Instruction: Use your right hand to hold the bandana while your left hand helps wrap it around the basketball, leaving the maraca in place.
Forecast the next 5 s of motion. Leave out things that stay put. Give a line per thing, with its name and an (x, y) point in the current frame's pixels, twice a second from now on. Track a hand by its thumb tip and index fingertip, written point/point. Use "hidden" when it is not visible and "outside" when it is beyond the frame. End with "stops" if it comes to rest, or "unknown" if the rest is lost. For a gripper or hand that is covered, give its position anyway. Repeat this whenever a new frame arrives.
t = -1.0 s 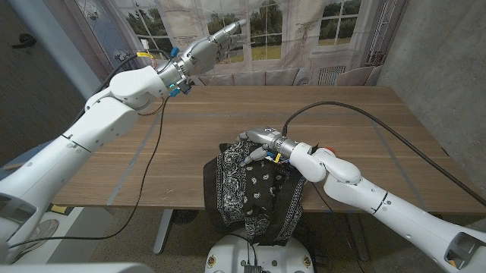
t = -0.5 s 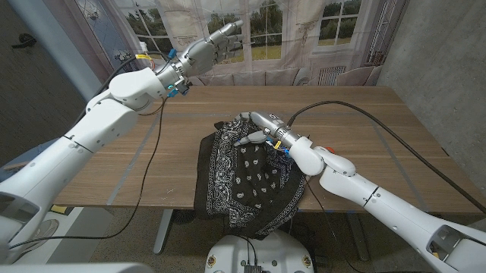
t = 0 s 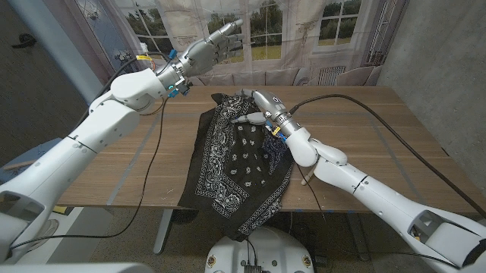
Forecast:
black paisley bandana: (238, 163) (234, 145) (231, 127) (245, 114) (258, 122) (259, 135) (260, 144) (260, 148) (259, 151) (256, 153) (256, 149)
left robot hand: (242, 21)/(242, 36) (243, 21)/(242, 36) (238, 7)/(241, 23) (229, 0)/(229, 2) outside outside outside outside outside (242, 0)/(247, 4) (242, 0)/(247, 4)
right robot hand: (231, 121)/(235, 95) (227, 103)/(232, 75) (227, 89)/(233, 62) (247, 80)/(252, 52) (264, 92)/(268, 64) (264, 115)/(266, 88) (260, 134)/(256, 109) (259, 143)/(252, 120) (260, 152)/(249, 130) (255, 154)/(246, 135) (246, 148)/(242, 132)

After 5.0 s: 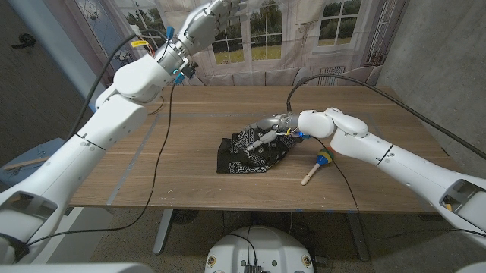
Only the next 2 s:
left robot hand: (242, 0)/(247, 4) (239, 0)/(244, 1) (234, 5)/(240, 8) (225, 17)/(231, 26) (219, 27)/(224, 41)
right robot hand: (246, 149)/(242, 133) (243, 132)/(243, 117) (248, 115)/(247, 101) (262, 99)/(260, 82) (273, 86)/(270, 67)

